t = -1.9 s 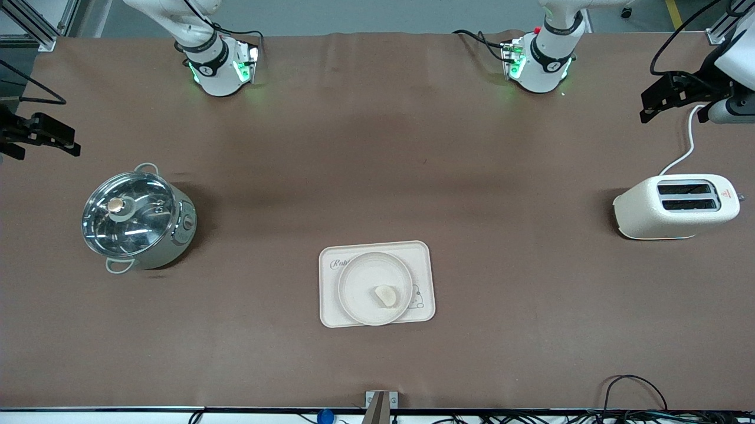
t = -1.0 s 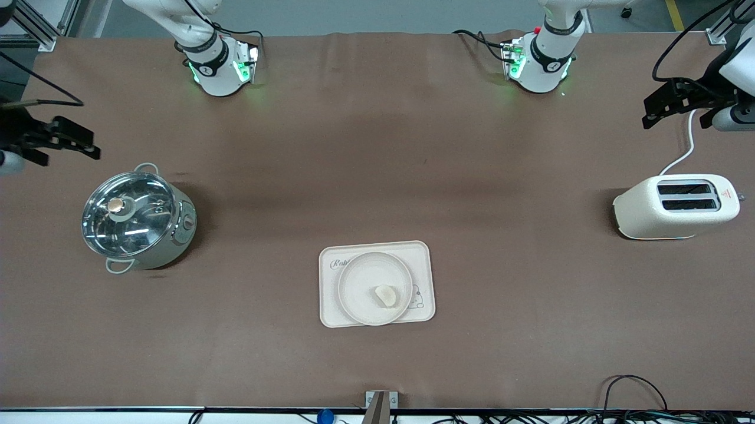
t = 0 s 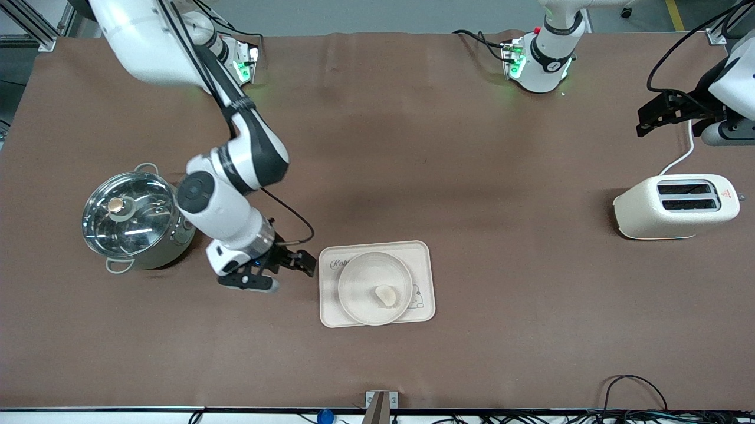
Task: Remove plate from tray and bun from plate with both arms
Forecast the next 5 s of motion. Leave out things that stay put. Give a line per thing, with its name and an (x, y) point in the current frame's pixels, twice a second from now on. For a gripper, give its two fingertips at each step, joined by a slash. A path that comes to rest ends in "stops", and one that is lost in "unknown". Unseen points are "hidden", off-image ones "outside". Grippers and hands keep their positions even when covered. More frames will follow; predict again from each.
round cream plate: (375, 287) (375, 287) (375, 287) (375, 287) (375, 287) (375, 287) (375, 287) (377, 294) (382, 274) (381, 221) (378, 202)
small pale bun: (385, 296) (385, 296) (385, 296) (385, 296) (385, 296) (385, 296) (385, 296) (388, 302) (393, 283) (390, 229) (389, 209)
robot's left gripper: (641, 133)/(692, 132) (638, 135)/(689, 135) (636, 135)/(687, 135) (636, 135)/(687, 135) (636, 135)/(687, 135) (636, 135)/(687, 135) (636, 135)/(687, 135) (636, 135)/(687, 135) (636, 135)/(686, 135) (623, 139)/(672, 138) (549, 166)/(592, 156)
robot's right gripper: (277, 270)/(310, 273) (310, 285)/(340, 287) (321, 285)/(350, 286) (323, 287)/(348, 288) (325, 288)/(349, 289) (331, 290)/(347, 291) (336, 291)/(343, 291) (341, 293)/(342, 293) (344, 275)/(346, 275) (346, 224)/(347, 223) (345, 207)/(346, 207)

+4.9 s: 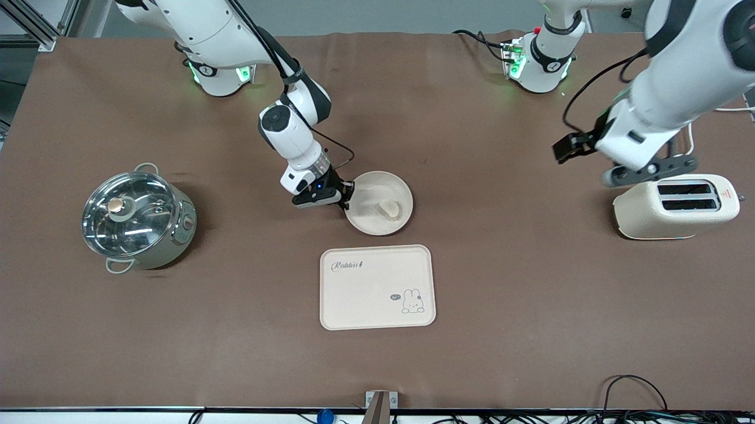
small pale bun: (389, 210) (388, 208) (387, 207) hidden hidden hidden hidden hidden hidden (533, 256) (533, 256)
robot's left gripper: (562, 159)/(606, 151) (490, 201)/(525, 184) (414, 221)/(440, 199) (383, 219)/(404, 198) (378, 214)/(395, 196) (384, 211)/(390, 205) (438, 238)/(441, 232) (511, 258)/(514, 251) (531, 260)/(537, 248) (536, 262)/(557, 236) (586, 239)/(627, 222)
robot's right gripper: (345, 208)/(347, 208) (344, 206)/(345, 206) (334, 207)/(354, 204) (293, 200)/(327, 199) (283, 196)/(318, 195) (228, 189)/(266, 188) (109, 167)/(154, 163) (52, 165)/(101, 160) (50, 161)/(100, 157) stops

